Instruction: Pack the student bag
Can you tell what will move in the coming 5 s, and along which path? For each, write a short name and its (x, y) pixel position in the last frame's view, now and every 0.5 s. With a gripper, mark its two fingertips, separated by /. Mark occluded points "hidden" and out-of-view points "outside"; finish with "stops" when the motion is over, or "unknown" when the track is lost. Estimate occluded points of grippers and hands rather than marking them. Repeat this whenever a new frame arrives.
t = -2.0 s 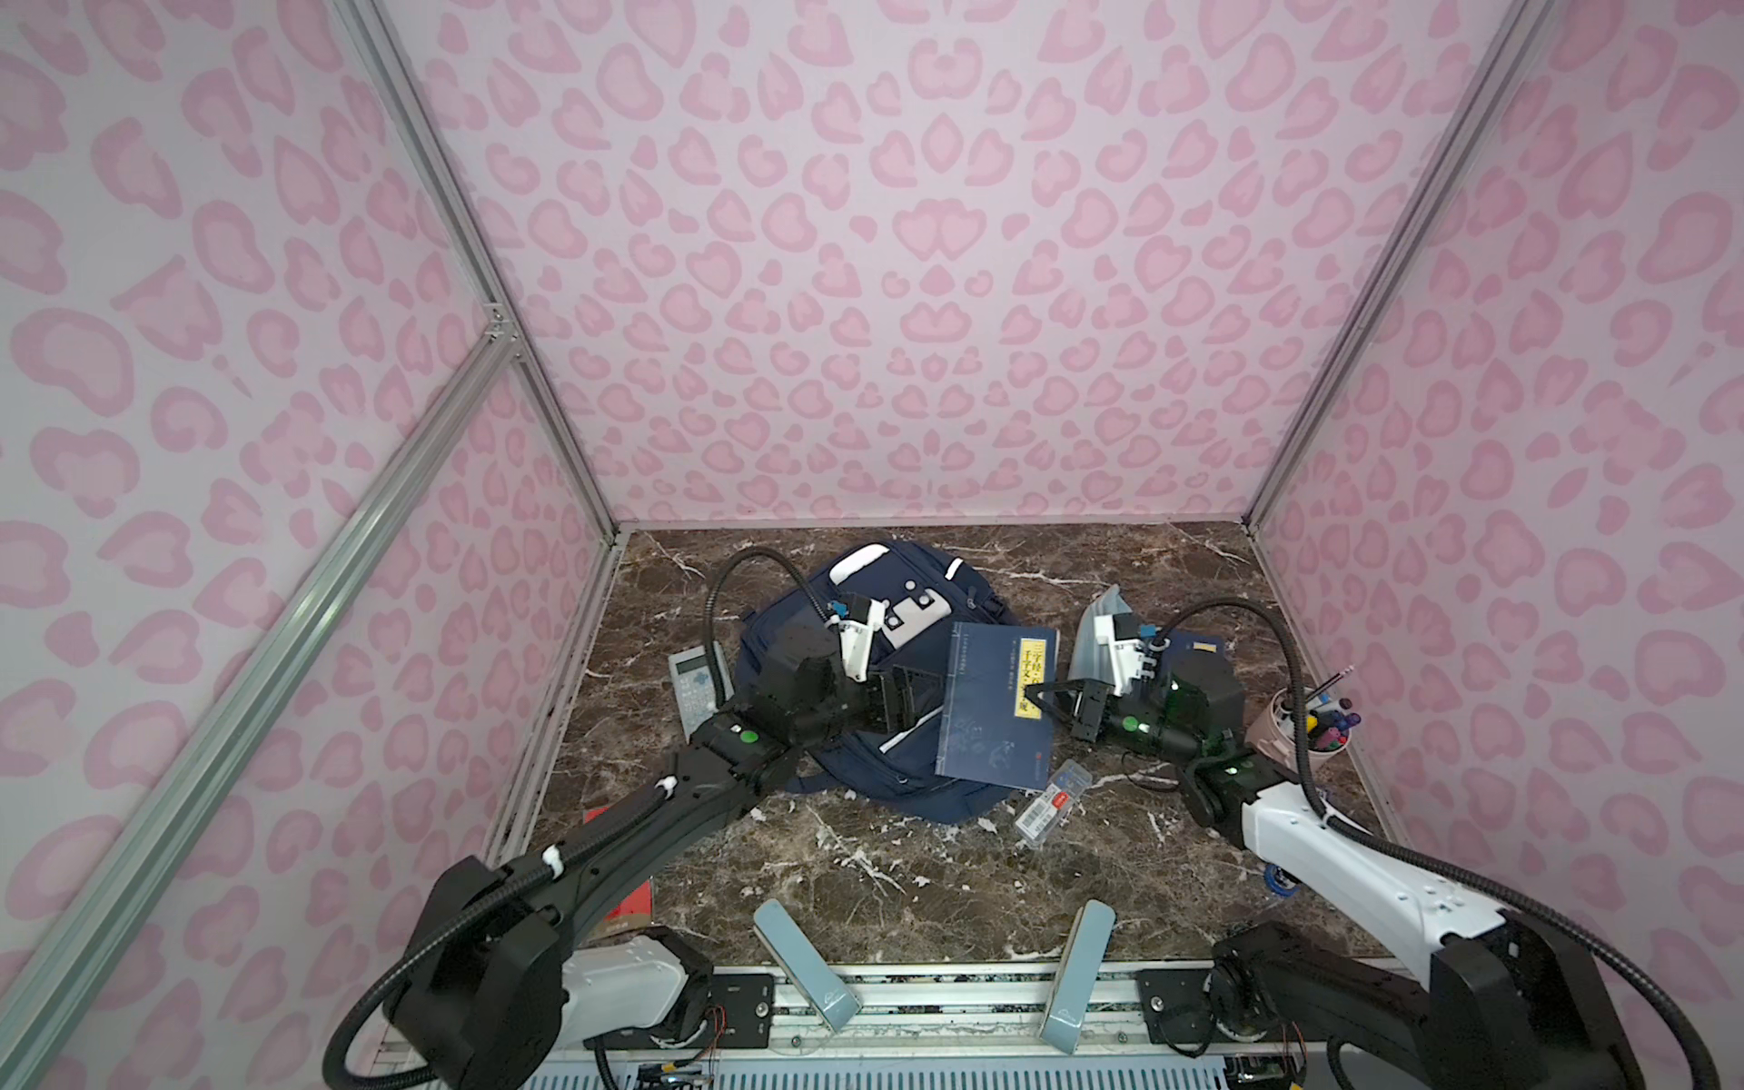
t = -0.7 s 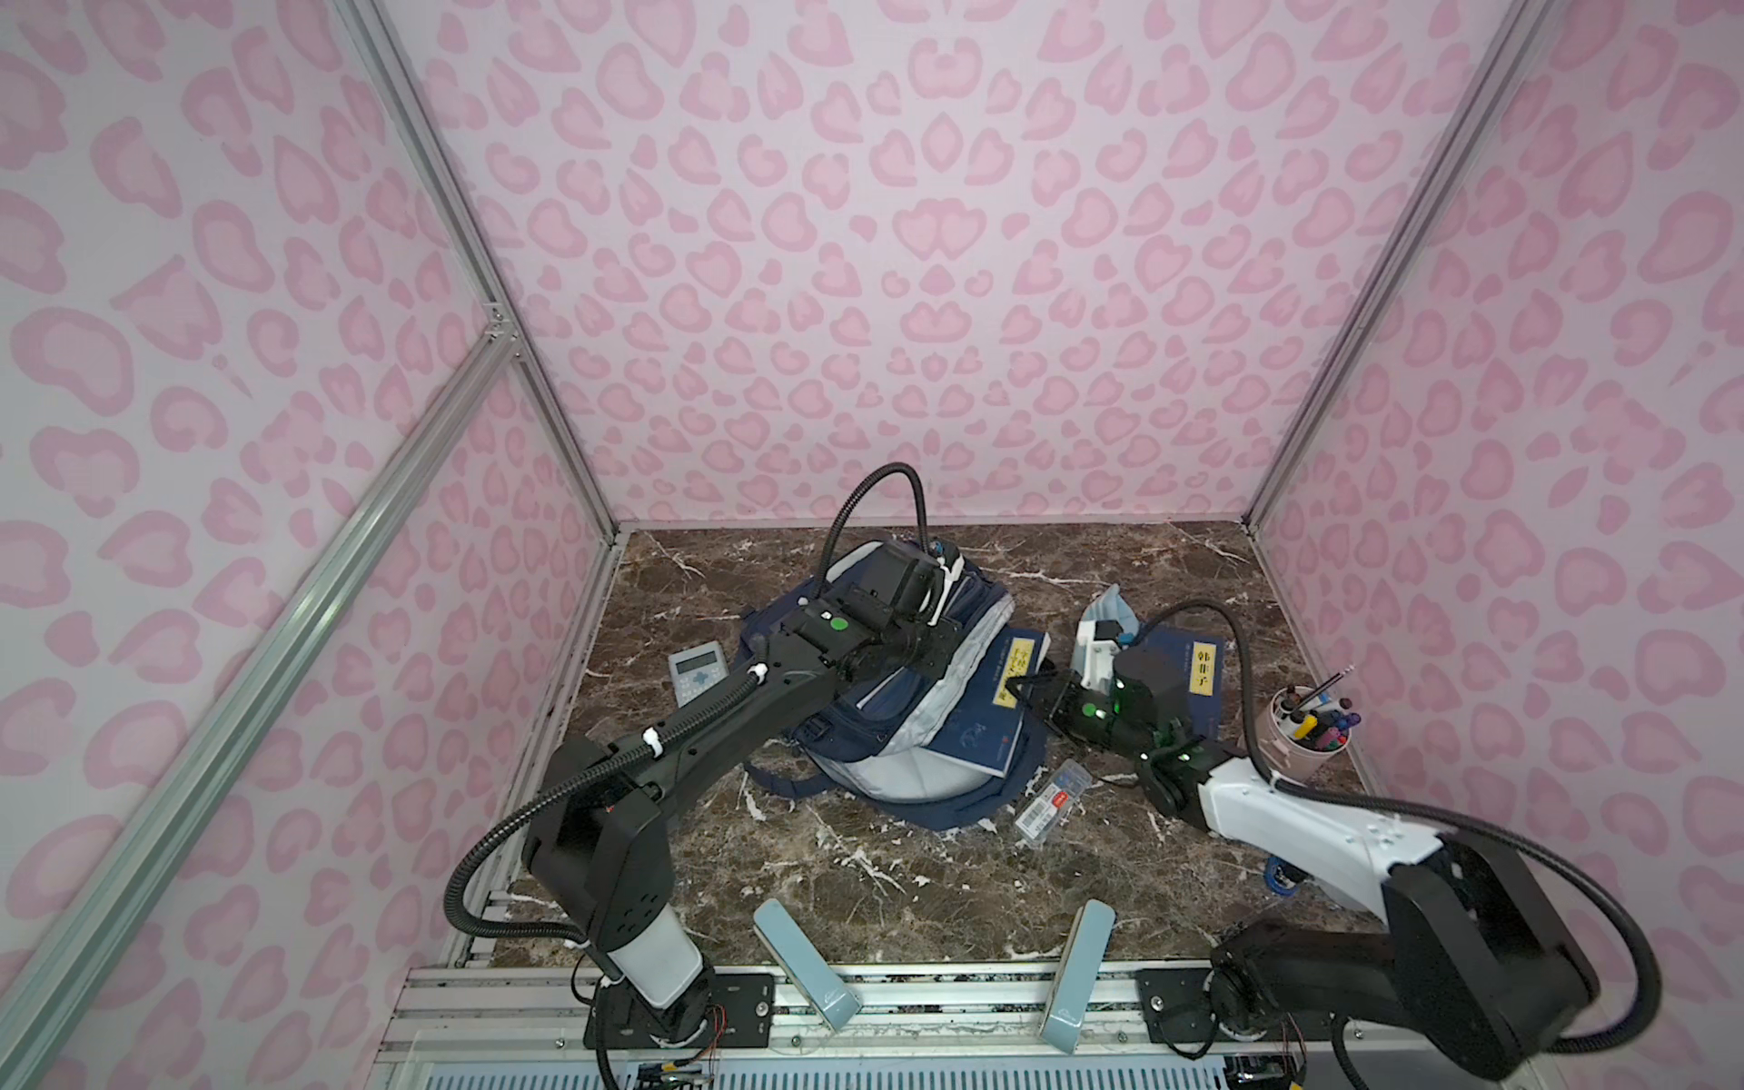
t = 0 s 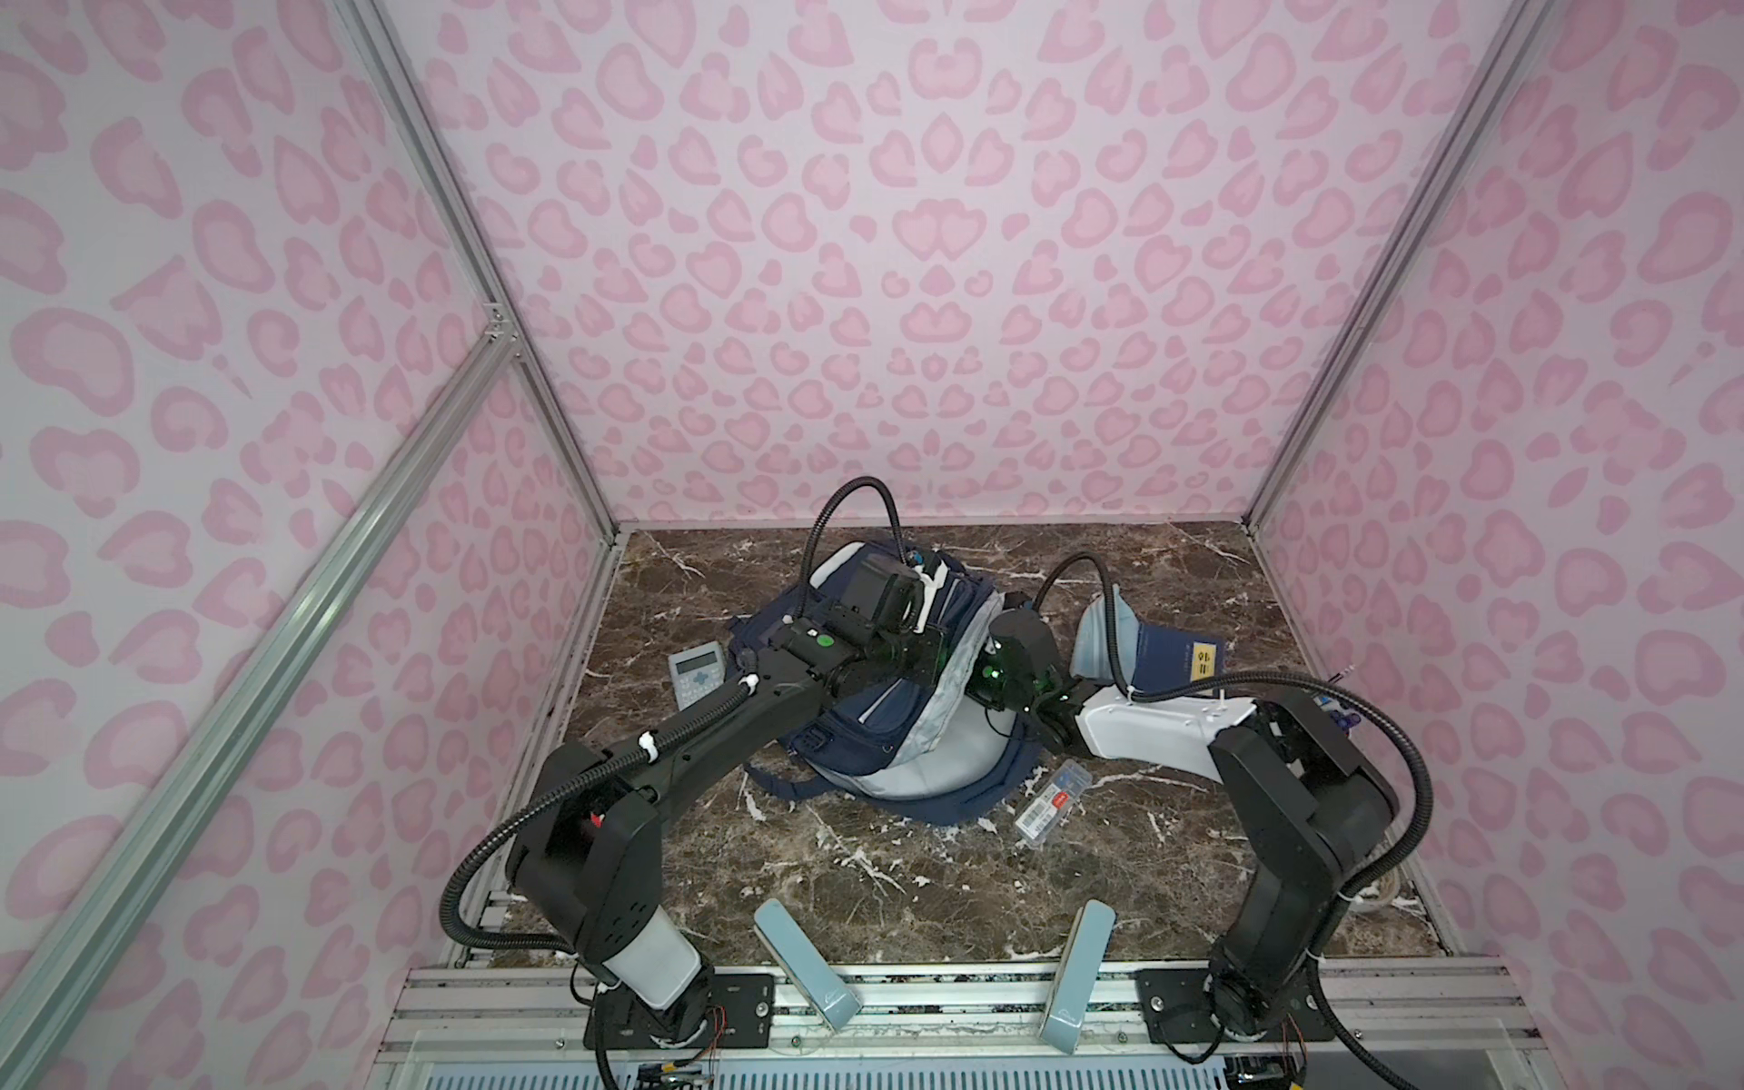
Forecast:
blue book with yellow label: (1177, 681) (1177, 681) (1177, 681) (1177, 681) (1172, 706) (1164, 744) (1164, 742) (1162, 736) (1153, 725) (1121, 689) (1080, 683)
robot's left gripper: (940, 643)/(947, 645) (936, 650)/(982, 661) (1080, 679)/(1142, 690) (1121, 741)/(1170, 742) (1109, 742)/(1157, 745) (1108, 738)/(1155, 741) (1114, 743)/(1154, 747) (1118, 745)/(1150, 746) (1098, 756)/(1146, 758) (1069, 751)/(1112, 747) (1044, 723)/(1058, 723)
robot's right gripper: (921, 649)/(946, 665) (1013, 658)/(1055, 670) (1160, 605)/(1216, 636) (1171, 591)/(1201, 602) (1165, 642)/(1192, 651) (1163, 675)/(1218, 696) (1165, 727)/(1212, 754) (1184, 715)/(1184, 715) (1184, 691)/(1185, 692) (1155, 657)/(1155, 657) (1099, 651)/(1099, 651)

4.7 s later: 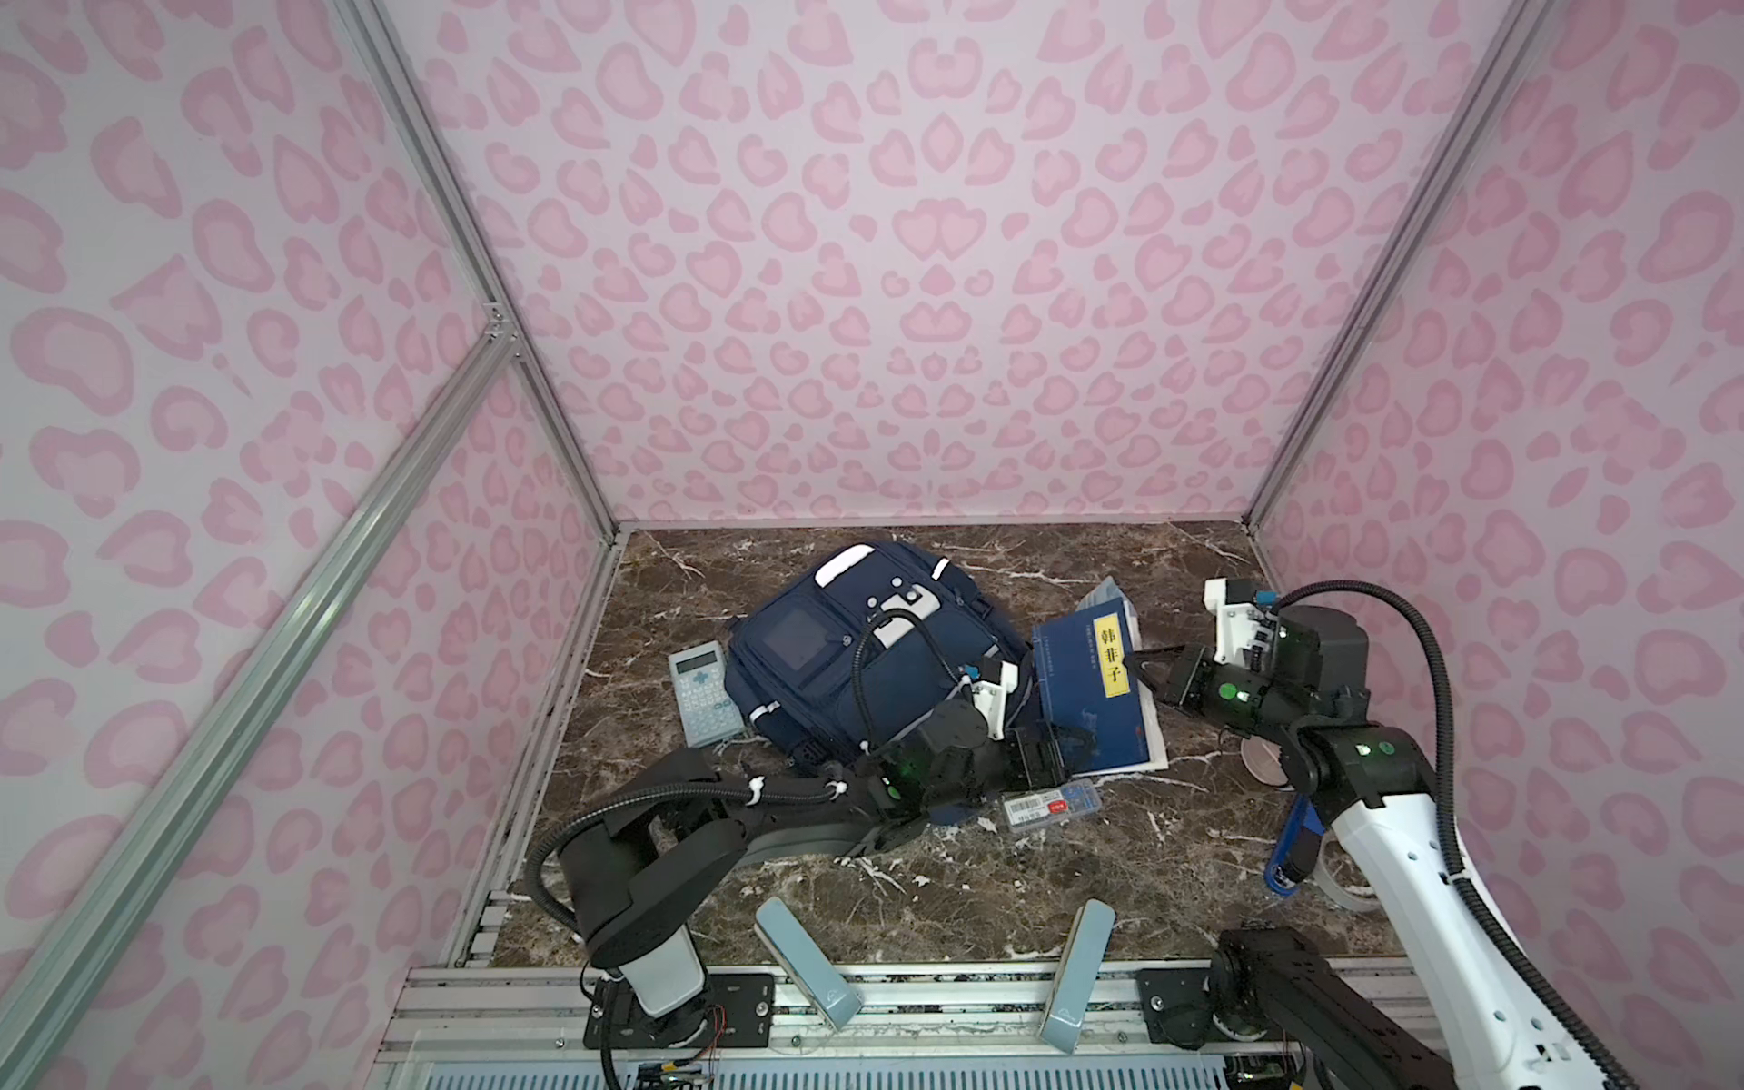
blue book with yellow label: (1098, 689) (1071, 680) (1044, 671) (1056, 675) (1096, 687) (1075, 705) (1003, 704) (959, 703) hidden hidden hidden
robot's left gripper: (1050, 747)/(1096, 743) (1045, 720)/(1047, 720) (1029, 715)/(1032, 716) (952, 679)/(1004, 682) (931, 683)/(974, 702) (950, 654)/(950, 654) (918, 620)/(920, 620) (931, 598)/(932, 599) (930, 607)/(930, 607) (925, 614)/(926, 614) (859, 643)/(909, 639)
robot's right gripper: (1124, 656)/(1125, 656) (1088, 653)/(1089, 654) (1042, 665)/(1052, 670) (1073, 658)/(1073, 658) (1129, 666)/(1131, 668) (1080, 714)/(1082, 715) (996, 701)/(997, 703) (920, 664)/(921, 665) (913, 659)/(934, 677) (959, 750)/(982, 752) (938, 822)/(970, 811)

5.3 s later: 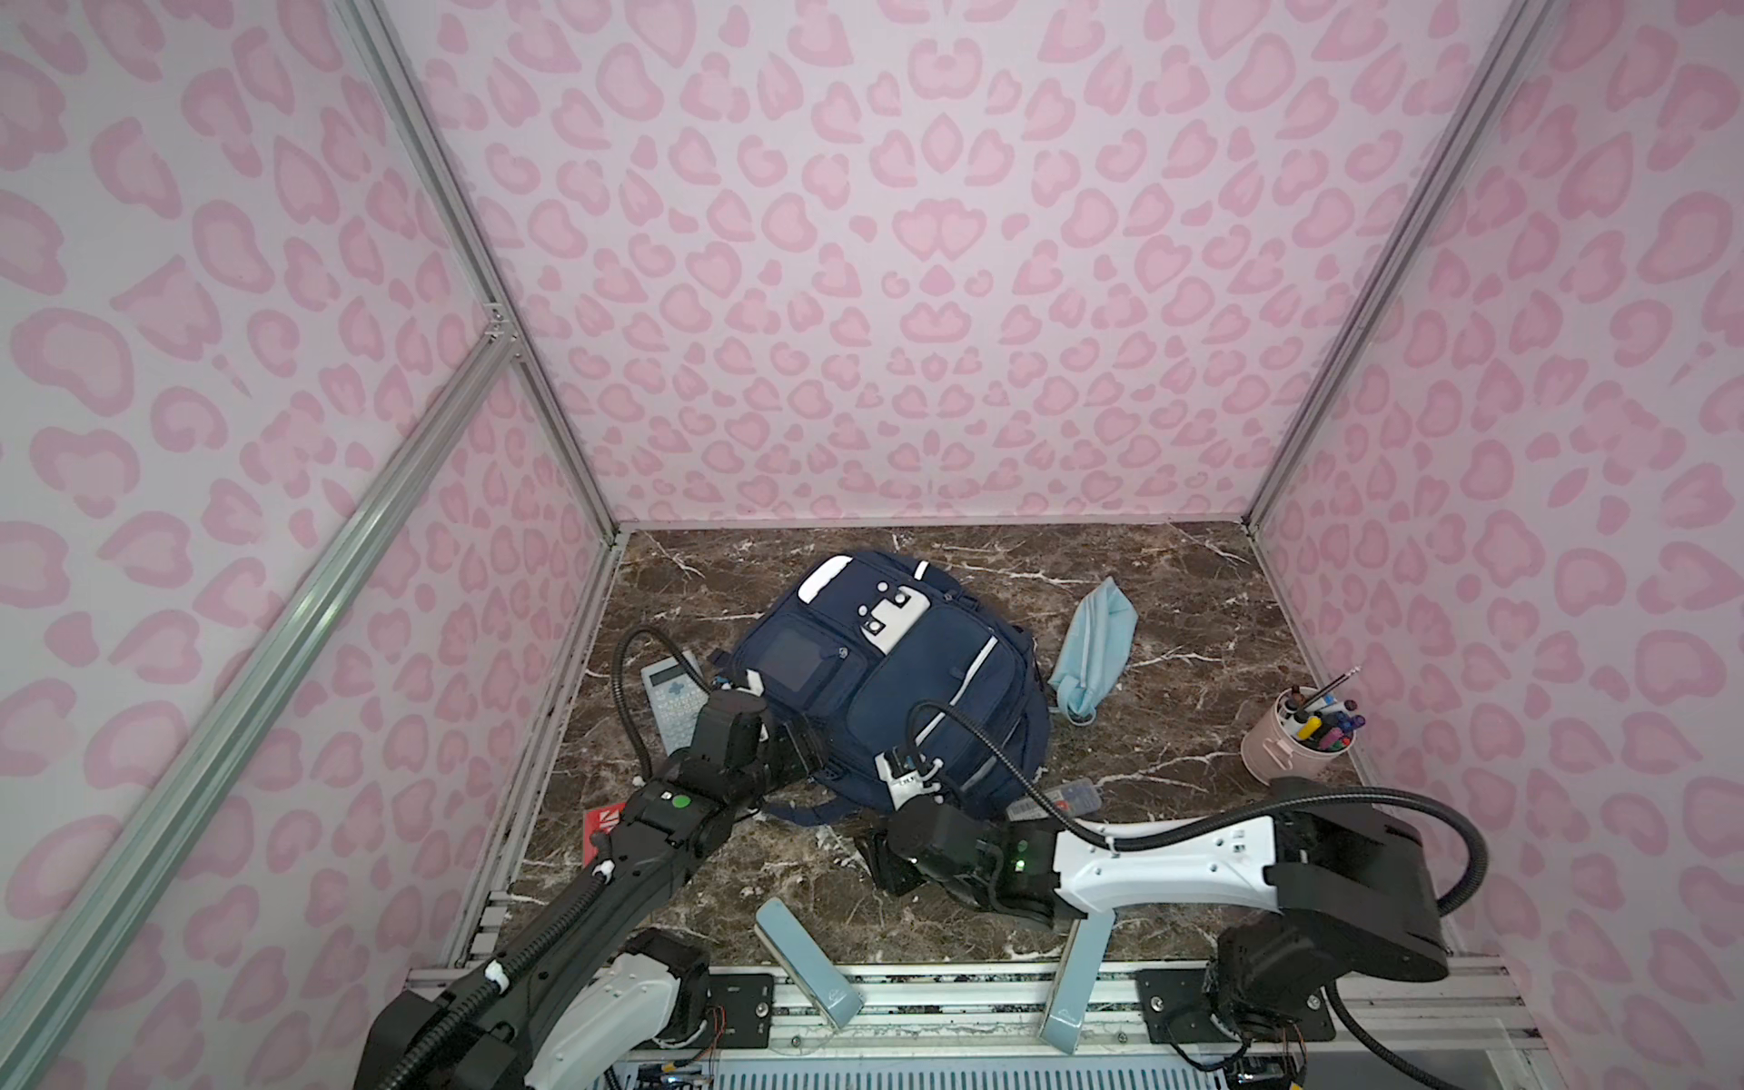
robot's left gripper: (786, 749)/(827, 730) (788, 755)/(808, 739) (811, 729)/(812, 728) (813, 727)/(814, 726) (800, 708)/(801, 708) (791, 676)/(809, 662) (805, 765)/(836, 737) (854, 746)/(856, 744) (837, 735)/(839, 733) (792, 686)/(810, 671) (803, 778)/(833, 746)
robot's right gripper: (854, 841)/(892, 823) (814, 837)/(848, 820) (804, 781)/(836, 768) (835, 764)/(837, 763) (896, 806)/(898, 806) (975, 807)/(977, 806) (862, 795)/(864, 794) (841, 799)/(842, 798) (955, 792)/(956, 792) (948, 775)/(949, 775) (849, 792)/(850, 791)

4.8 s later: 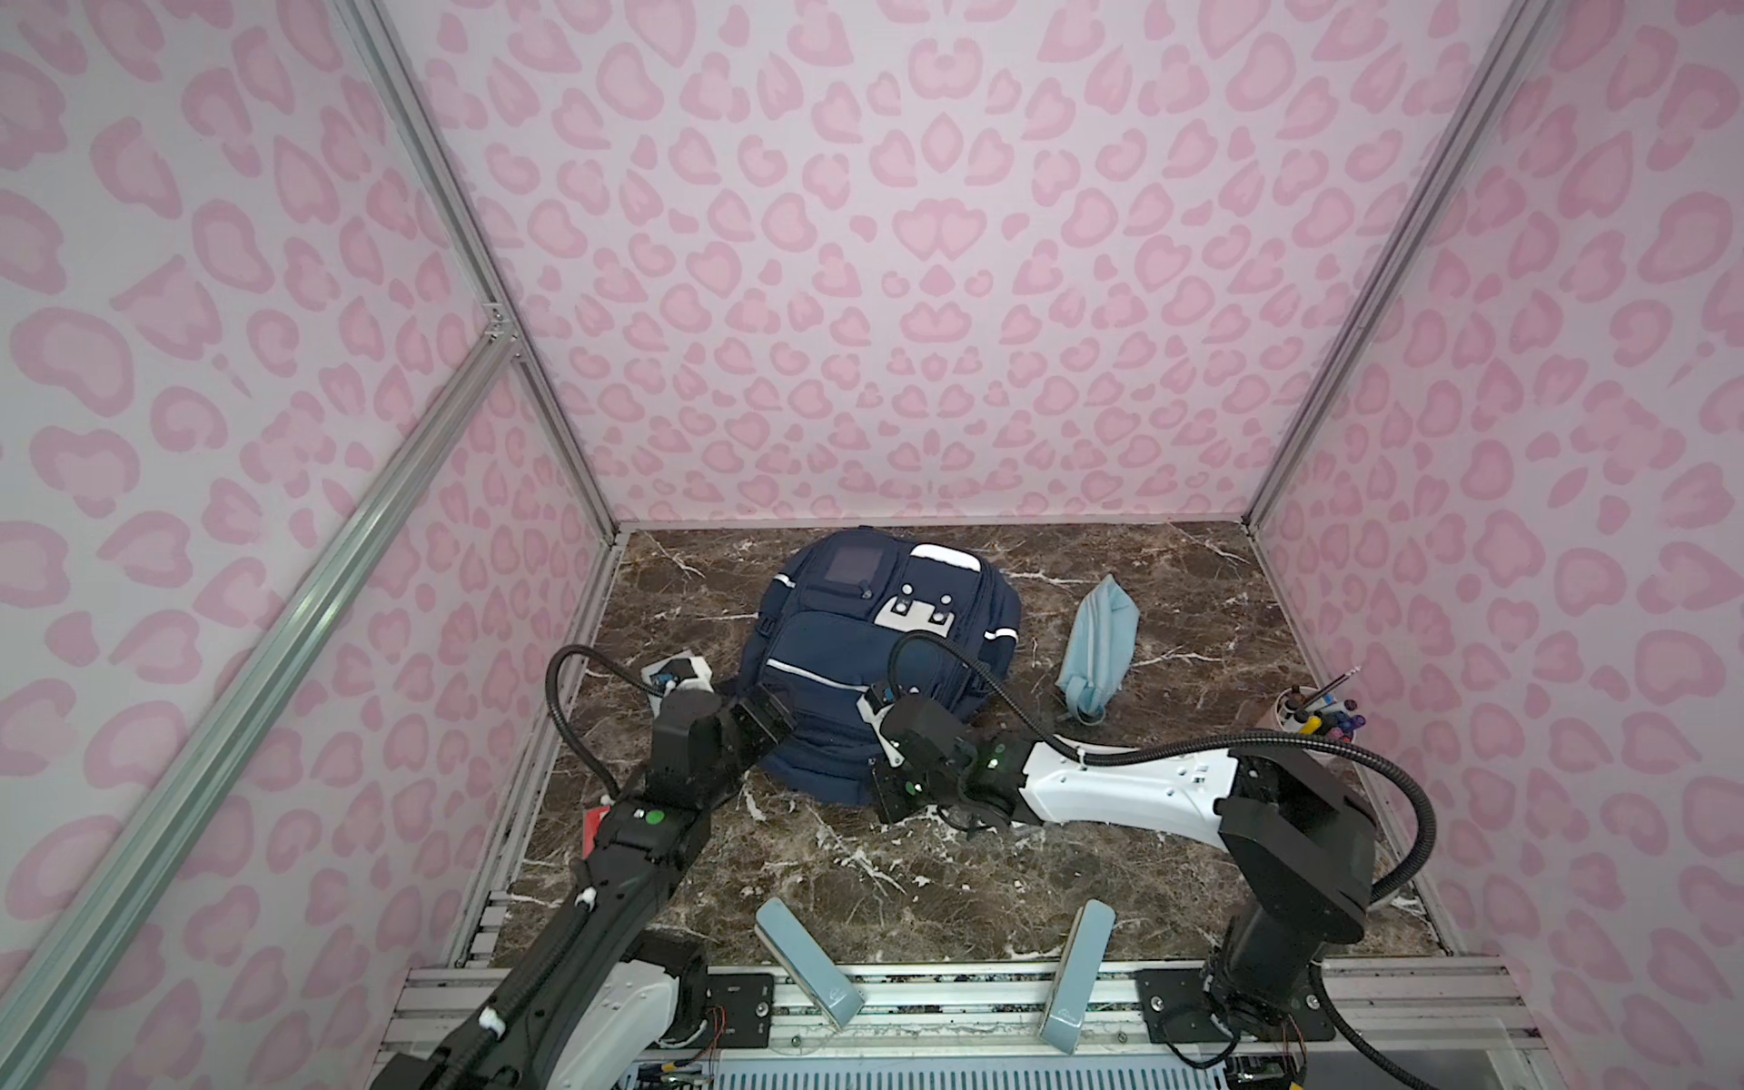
navy blue backpack: (875, 659) (875, 659) (876, 663) (876, 667) (878, 668) (891, 670) (907, 670) stops
robot's left gripper: (753, 720)/(791, 689) (834, 764)/(848, 747) (822, 746)/(824, 744) (816, 742)/(818, 741) (820, 737)/(822, 736) (819, 740)/(821, 739) (789, 668)/(804, 662) (766, 670)/(818, 650) (869, 741)/(899, 738) (919, 727)/(951, 732) (923, 731)/(926, 731)
robot's right gripper: (864, 784)/(866, 783) (842, 803)/(844, 803) (954, 755)/(956, 755) (1007, 716)/(1025, 713) (977, 604)/(1026, 609) (1005, 633)/(1007, 634) (1023, 704)/(1023, 704) (978, 707)/(1020, 688) (956, 722)/(973, 706) (957, 691)/(958, 690) (961, 695)/(961, 695)

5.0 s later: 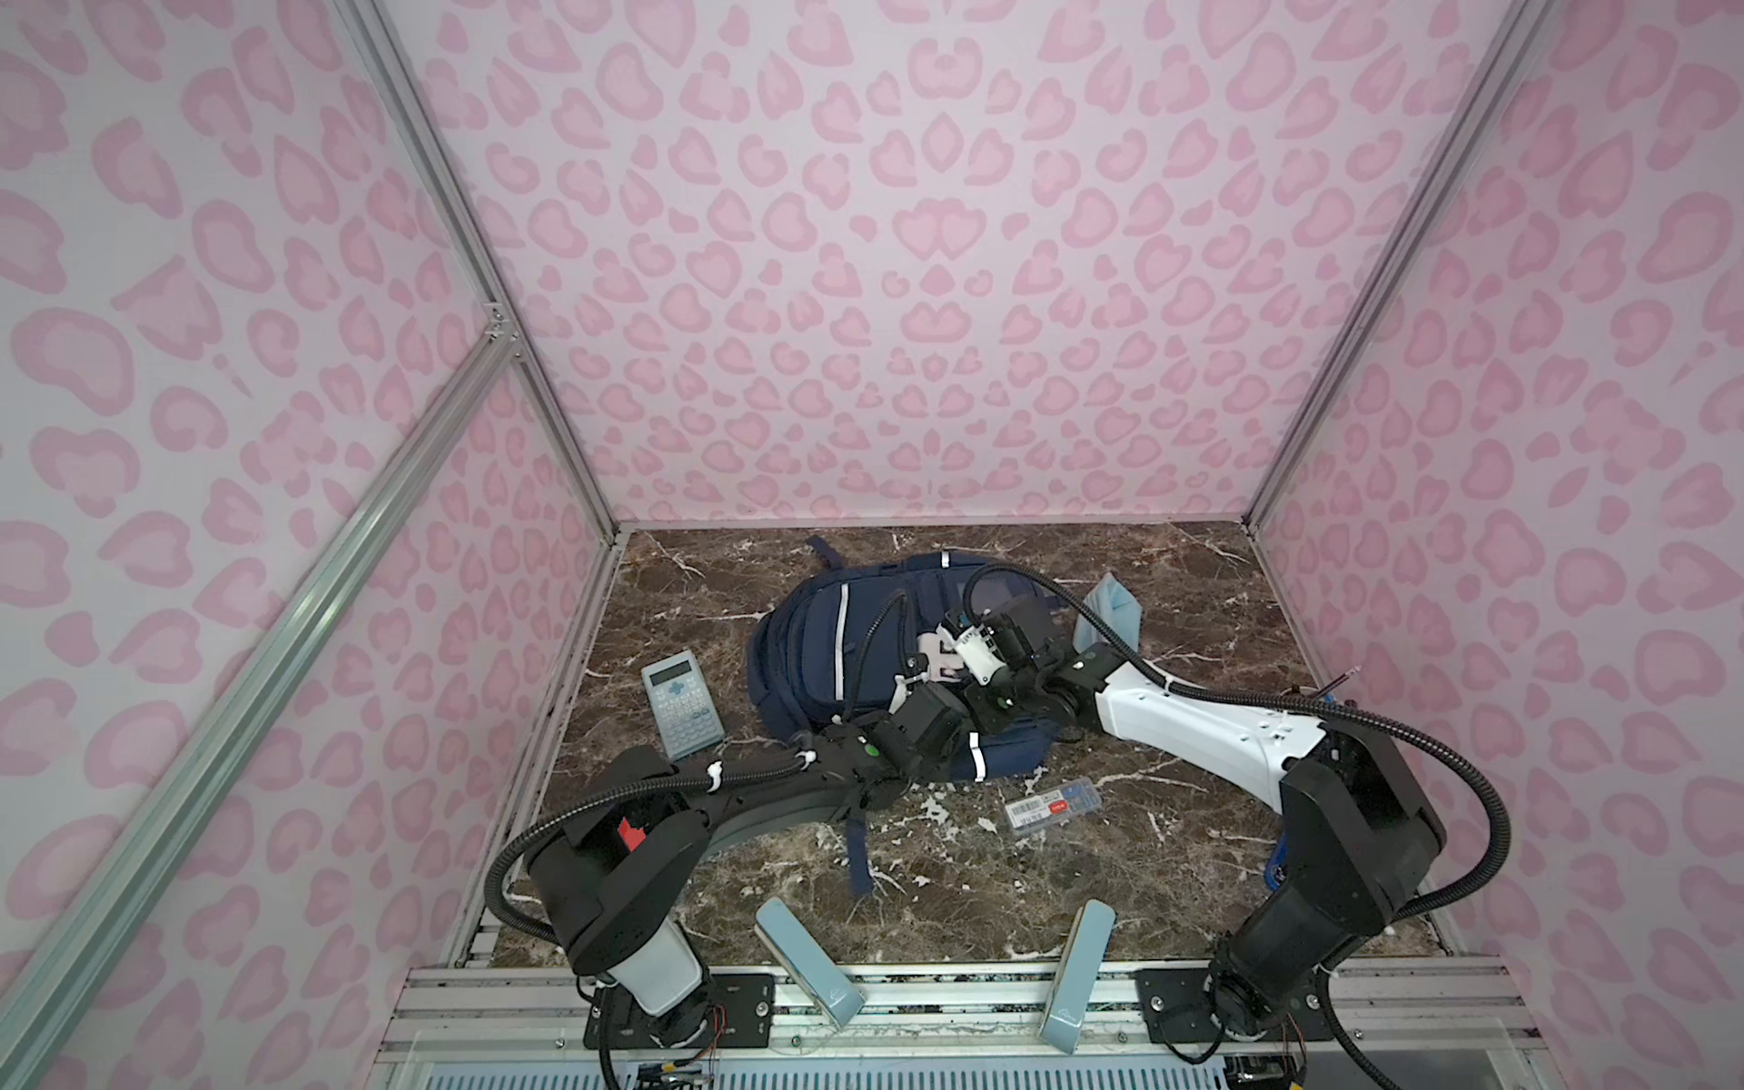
robot's left gripper: (923, 731)/(926, 731) (862, 724)/(865, 724) (892, 727)/(894, 727) (859, 722)/(862, 721) (817, 694)/(819, 693) (916, 747)/(919, 747) (905, 741)/(907, 741) (814, 702)/(816, 701) (888, 749)/(890, 748) (918, 764)/(921, 764) (923, 762)/(926, 762)
robot's right gripper: (961, 695)/(961, 695) (978, 691)/(978, 691) (916, 742)/(953, 705) (923, 717)/(925, 715) (947, 684)/(949, 683) (946, 742)/(972, 706) (928, 736)/(930, 734) (963, 710)/(964, 709) (964, 728)/(988, 698) (911, 738)/(922, 714) (930, 753)/(946, 720)

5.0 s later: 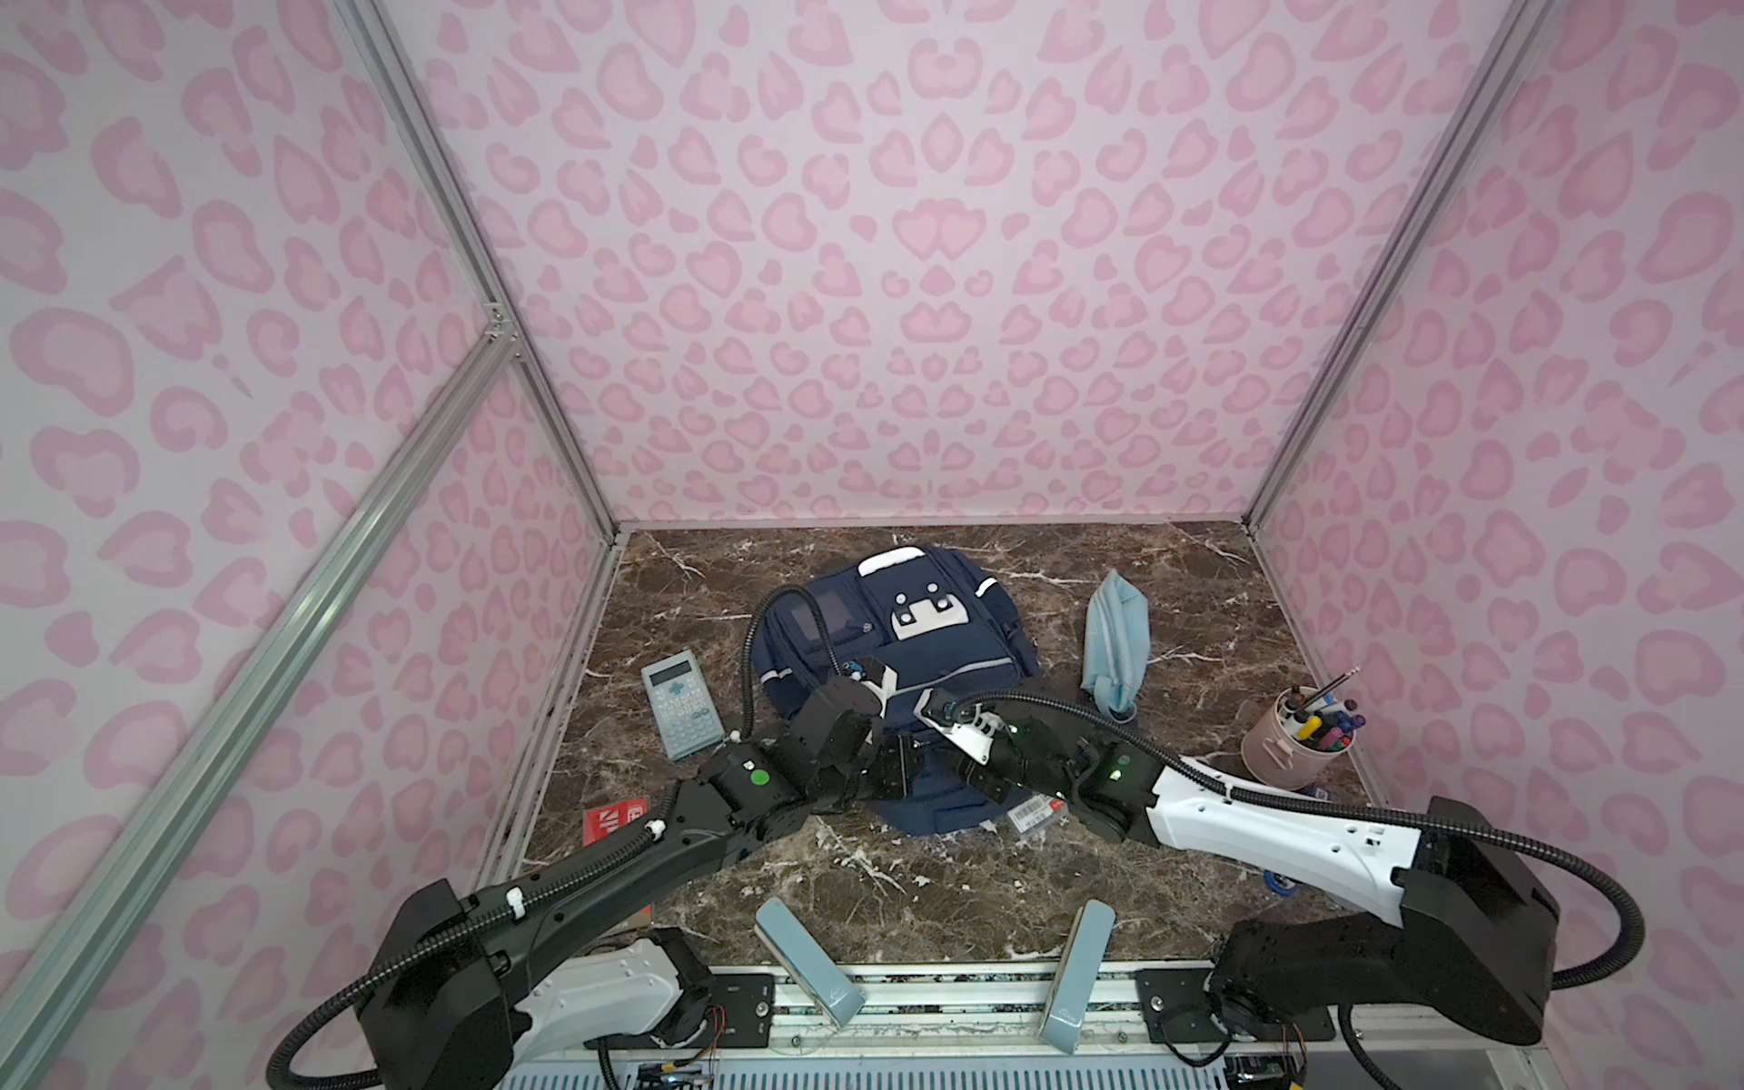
navy blue backpack: (899, 681) (916, 684) (943, 681) (929, 676) (919, 674) (917, 677) (918, 679) (918, 681) (918, 692) stops
light blue pencil pouch: (1115, 643) (1115, 643) (1115, 643) (1115, 643) (1115, 643) (1115, 643) (1115, 643) (1112, 640) (1083, 636) (995, 682) (923, 720)
robot's left gripper: (923, 762)/(926, 762) (851, 733)/(853, 733) (847, 694)/(849, 693) (829, 699)/(832, 698) (786, 694)/(814, 686) (822, 704)/(879, 711) (934, 690)/(979, 729) (948, 661)/(951, 662) (927, 630)/(929, 630) stops
robot's right gripper: (930, 753)/(946, 720) (948, 736)/(950, 734) (952, 722)/(953, 720) (940, 707)/(942, 705) (926, 716)/(927, 714) (964, 707)/(1022, 669) (1098, 649)/(1162, 662) (1117, 675)/(1131, 678) (1096, 673)/(1096, 673) (993, 743)/(994, 743) (892, 705)/(925, 701)

